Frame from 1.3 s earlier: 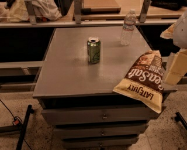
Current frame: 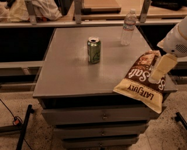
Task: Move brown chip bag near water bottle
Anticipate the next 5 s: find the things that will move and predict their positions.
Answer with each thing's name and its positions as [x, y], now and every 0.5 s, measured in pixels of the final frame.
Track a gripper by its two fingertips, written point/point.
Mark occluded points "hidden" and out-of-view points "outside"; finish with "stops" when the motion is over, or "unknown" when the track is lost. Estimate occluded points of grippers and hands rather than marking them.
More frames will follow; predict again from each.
brown chip bag: [145, 80] [144, 80] [144, 80] [144, 81] [143, 81] [148, 76] [160, 62] [165, 48] [162, 42] [159, 44] [153, 47]
robot gripper: [152, 81]/[158, 45] [147, 81]/[153, 59] [142, 82]/[148, 73] [142, 82]/[146, 79] [142, 82]/[145, 81] [147, 76]/[149, 76] [160, 59]/[163, 61] [170, 42]/[172, 45] [167, 34]/[170, 37] [165, 33]/[167, 36] [159, 35]/[160, 38]

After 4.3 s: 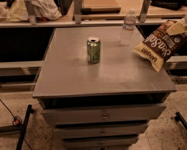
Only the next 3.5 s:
brown chip bag: [162, 44] [155, 46] [148, 48] [143, 48] [139, 48] stops
robot gripper: [167, 32]/[169, 36] [161, 34]/[163, 38] [154, 36]/[156, 40] [149, 37]/[151, 41] [145, 37]/[147, 40] [144, 36]/[146, 40] [143, 38]/[148, 43] [143, 40]/[151, 46]

